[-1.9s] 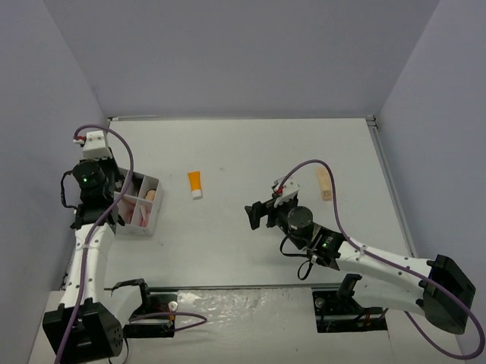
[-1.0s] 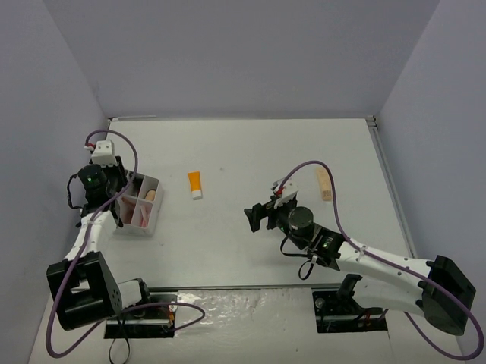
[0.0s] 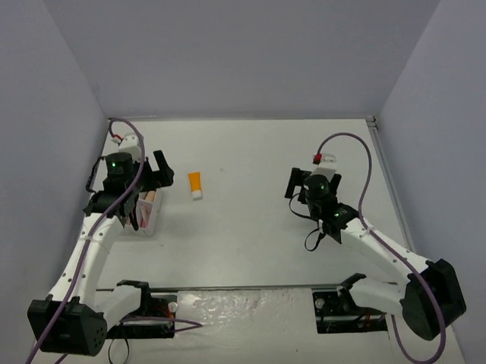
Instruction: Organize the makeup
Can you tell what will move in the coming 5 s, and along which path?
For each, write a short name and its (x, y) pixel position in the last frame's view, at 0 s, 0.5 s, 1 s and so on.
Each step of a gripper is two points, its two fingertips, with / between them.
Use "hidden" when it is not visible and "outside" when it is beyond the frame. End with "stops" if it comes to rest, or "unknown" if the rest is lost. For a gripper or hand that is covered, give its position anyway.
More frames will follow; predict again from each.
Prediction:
beige makeup tube: hidden (324, 184) (324, 184) (290, 177) (262, 175) (241, 184) (220, 193) (214, 194) (192, 192) (154, 193) (131, 195)
robot's left gripper: (147, 176)/(172, 171) (158, 192)/(182, 188) (157, 194)/(181, 190) (156, 194)/(180, 190) (177, 185)/(196, 180) (193, 172)/(211, 170) (205, 185)/(217, 183) (214, 182)/(216, 182) (199, 183)/(201, 184) (132, 180)/(134, 179) (105, 179)/(107, 179)
robot's right gripper: (290, 184)/(315, 188) (318, 187)/(341, 196) (312, 192)/(331, 196) (307, 194)/(314, 194) (248, 191)/(254, 188) (223, 214)/(228, 208) (223, 212)/(228, 206) (222, 210)/(227, 204) (220, 221)/(237, 199) (242, 216)/(261, 198) (244, 213)/(264, 196)

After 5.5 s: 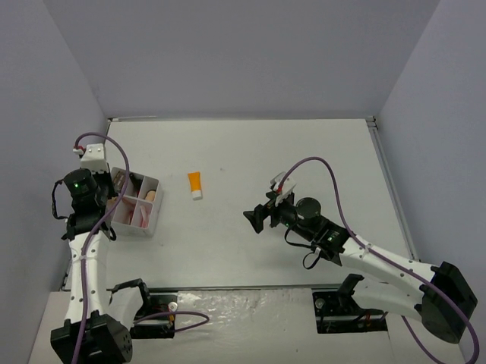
beige makeup tube: (109, 197) (110, 205) (109, 206) hidden (109, 209) hidden (106, 215) hidden hidden hidden hidden
orange tube with white cap: (195, 185) (195, 185) (195, 185) (195, 185) (195, 185) (195, 185) (195, 185) (191, 181) (187, 177) (184, 174) hidden
robot's left gripper: (104, 179)/(106, 179) (106, 188)/(108, 188) (103, 191)/(111, 190) (99, 192)/(115, 188) (110, 178)/(136, 168) (172, 170)/(198, 166) (188, 179)/(210, 175) (186, 185)/(204, 181) (190, 184)/(195, 183) (159, 159)/(165, 157) (96, 190)/(101, 186)
robot's right gripper: (244, 212)/(264, 195) (244, 212)/(264, 195) (244, 212)/(264, 195) (244, 213)/(264, 196) (231, 208)/(251, 194) (230, 210)/(252, 199) (248, 212)/(271, 202) (254, 218)/(277, 208) stops

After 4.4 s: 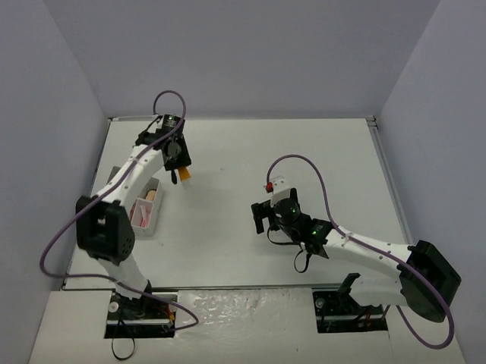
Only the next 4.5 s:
orange tube with white cap: (184, 174) hidden (90, 190) (92, 191) (94, 195) hidden (112, 204) stops
robot's left gripper: (178, 167)/(184, 166) (103, 182)/(108, 178) (86, 190)/(90, 185) (90, 195)/(93, 190) (90, 199)/(93, 194) (83, 206)/(96, 186) (58, 192)/(84, 167) (60, 228)/(97, 212) (57, 258)/(94, 244) (69, 256)/(105, 245)
robot's right gripper: (254, 217)/(278, 208) (255, 217)/(278, 207) (254, 217)/(277, 207) (253, 216)/(277, 206) (253, 218)/(276, 208) (253, 218)/(276, 208) (259, 212)/(283, 203) (293, 188)/(323, 185) (320, 191)/(351, 191) (324, 192)/(355, 193)

